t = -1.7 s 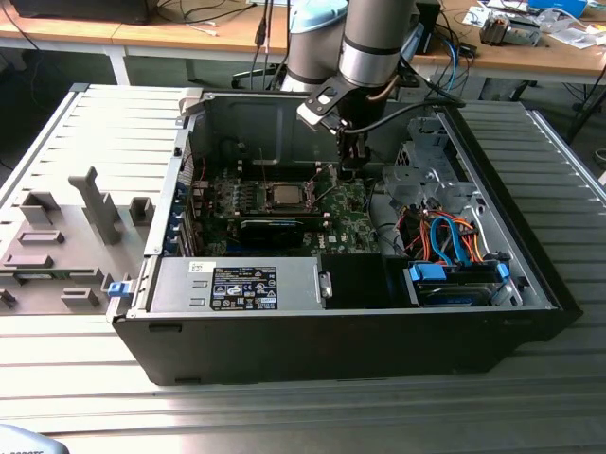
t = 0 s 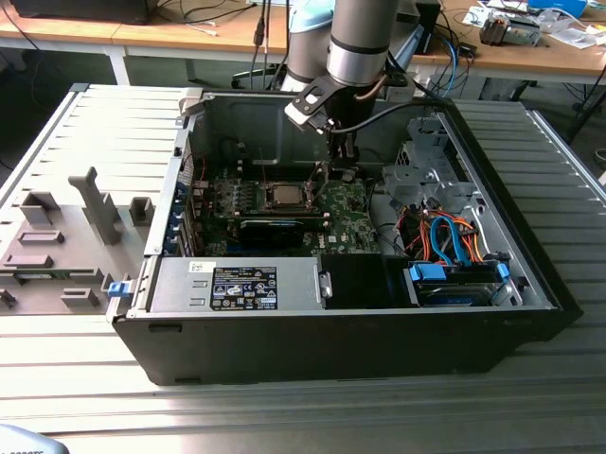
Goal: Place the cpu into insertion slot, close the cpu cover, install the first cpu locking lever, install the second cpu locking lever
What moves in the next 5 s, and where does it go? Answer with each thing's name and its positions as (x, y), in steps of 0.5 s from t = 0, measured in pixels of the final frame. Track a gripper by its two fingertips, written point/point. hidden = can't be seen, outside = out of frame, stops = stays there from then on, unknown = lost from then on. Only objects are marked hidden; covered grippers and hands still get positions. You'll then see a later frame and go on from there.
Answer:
metal cpu cover: (317, 182) (316, 181) (314, 181) (312, 181) (310, 181) (299, 187) (288, 193) stops
gripper: (335, 180)/(334, 177) (333, 180)/(332, 177) (329, 180)/(328, 177) (325, 180)/(324, 177) (321, 179)/(321, 177) (319, 179)/(319, 177) (317, 179)/(316, 177) stops

